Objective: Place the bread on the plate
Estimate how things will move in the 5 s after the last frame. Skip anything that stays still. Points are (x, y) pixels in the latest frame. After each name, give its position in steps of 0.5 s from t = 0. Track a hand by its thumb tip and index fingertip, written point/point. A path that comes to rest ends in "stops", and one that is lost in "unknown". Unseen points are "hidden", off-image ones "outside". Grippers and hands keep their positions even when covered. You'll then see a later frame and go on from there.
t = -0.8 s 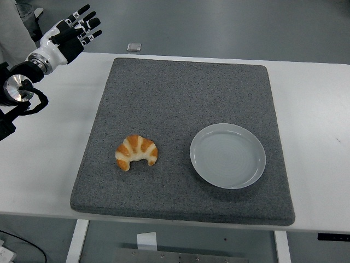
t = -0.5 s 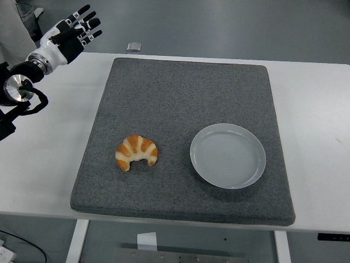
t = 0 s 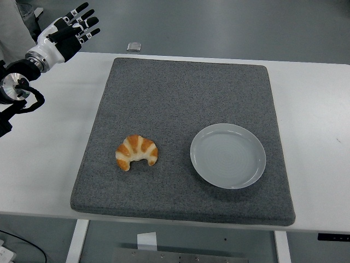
black and white robot hand: (97, 20)/(87, 4) (112, 38)/(108, 6) (126, 70)/(140, 26) (128, 110)/(160, 69) (123, 127)/(154, 85) (123, 145)/(155, 105) (130, 158)/(162, 122) (135, 161)/(163, 130) (139, 163)/(165, 136) (138, 163)/(163, 140) (139, 161)/(157, 147)

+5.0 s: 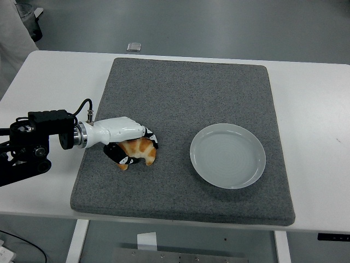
croissant bread: (136, 151) (134, 150) (157, 131) (187, 127) (211, 132) (221, 141) (221, 149) stops
black and white robot hand: (139, 161)/(157, 147) (141, 158)/(156, 148) (163, 139)/(180, 131) (192, 135)/(210, 128) (216, 141)/(233, 135) (226, 149)/(243, 145) (224, 160)/(252, 147) (224, 151)/(262, 123) (221, 116)/(251, 73) (193, 59)/(207, 13) (153, 16)/(151, 0)

